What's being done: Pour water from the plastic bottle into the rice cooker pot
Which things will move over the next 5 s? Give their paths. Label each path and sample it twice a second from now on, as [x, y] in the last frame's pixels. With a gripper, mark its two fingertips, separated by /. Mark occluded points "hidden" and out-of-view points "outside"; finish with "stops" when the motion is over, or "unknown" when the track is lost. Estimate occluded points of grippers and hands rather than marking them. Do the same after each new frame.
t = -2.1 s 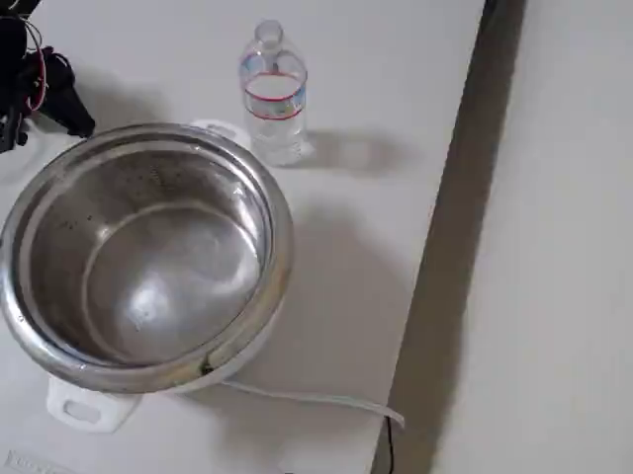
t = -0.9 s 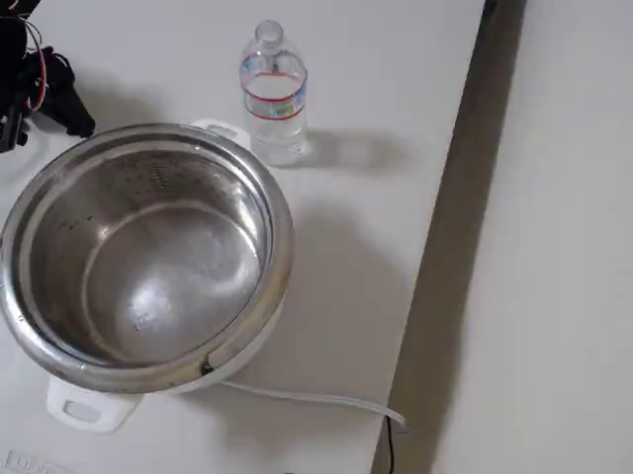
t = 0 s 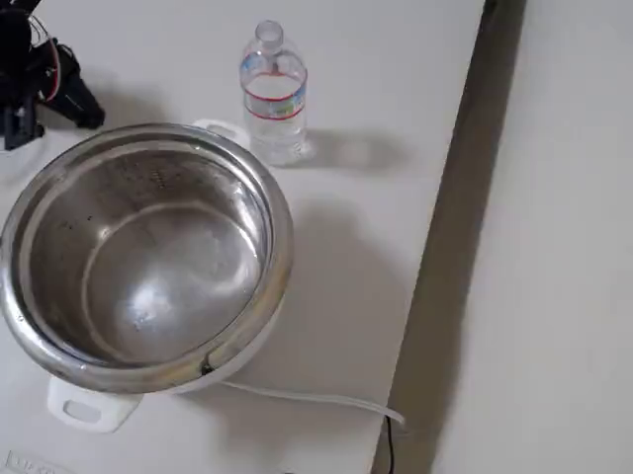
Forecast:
clear plastic water bottle: [274, 100] [274, 100] [275, 101] [280, 107] [285, 114] [274, 96] [240, 44] [213, 23] [196, 52] [182, 79] [181, 94]
black robot gripper: [96, 126]/[102, 118] [156, 113]/[161, 70] [211, 105]/[215, 38] [243, 123]/[247, 67] [275, 141]/[279, 96] [284, 131]/[288, 93] [261, 78]/[261, 42] [242, 46]/[240, 10] [231, 44]/[226, 6] [218, 50]/[215, 14] [205, 79]/[211, 58]

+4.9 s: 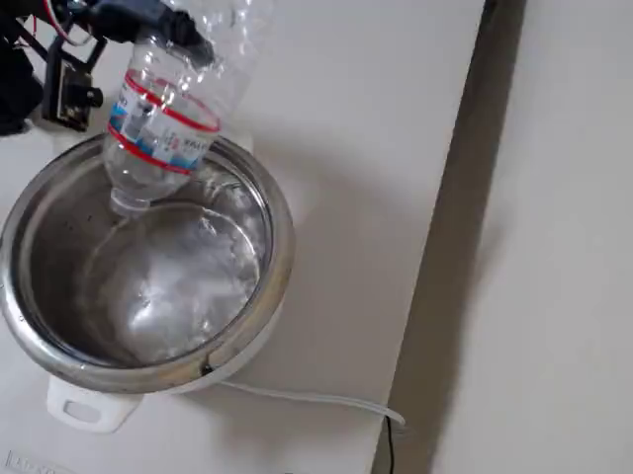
clear plastic water bottle: [182, 94] [176, 94] [171, 95] [167, 95] [166, 97] [167, 96] [173, 91] [186, 80] [208, 78] [237, 83] [266, 89]
black robot gripper: [206, 79]/[212, 58] [202, 77]/[208, 57] [198, 76]/[205, 57] [196, 76]/[202, 58] [195, 77]/[202, 61] [197, 77]/[202, 62] [207, 71]/[212, 53] [229, 57]/[234, 30] [246, 67]/[251, 36] [261, 92]/[265, 60] [275, 117]/[279, 85]

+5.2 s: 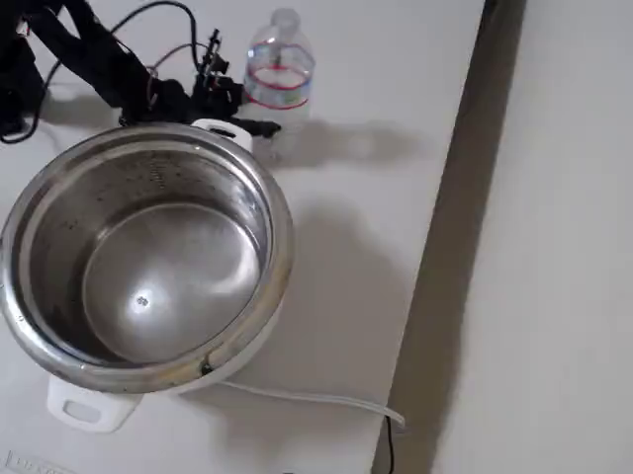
clear plastic water bottle: [278, 91] [298, 111] [318, 131] [342, 151] [382, 169] [421, 187] [434, 191] stops
black robot gripper: [281, 127]/[285, 95] [289, 136]/[294, 96] [298, 145]/[303, 97] [296, 146]/[302, 90] [254, 116]/[263, 52] [212, 86]/[224, 14] [127, 95]/[136, 65] [87, 110]/[94, 101] [86, 122]/[92, 114] [84, 134]/[90, 126] [84, 134]/[90, 126]

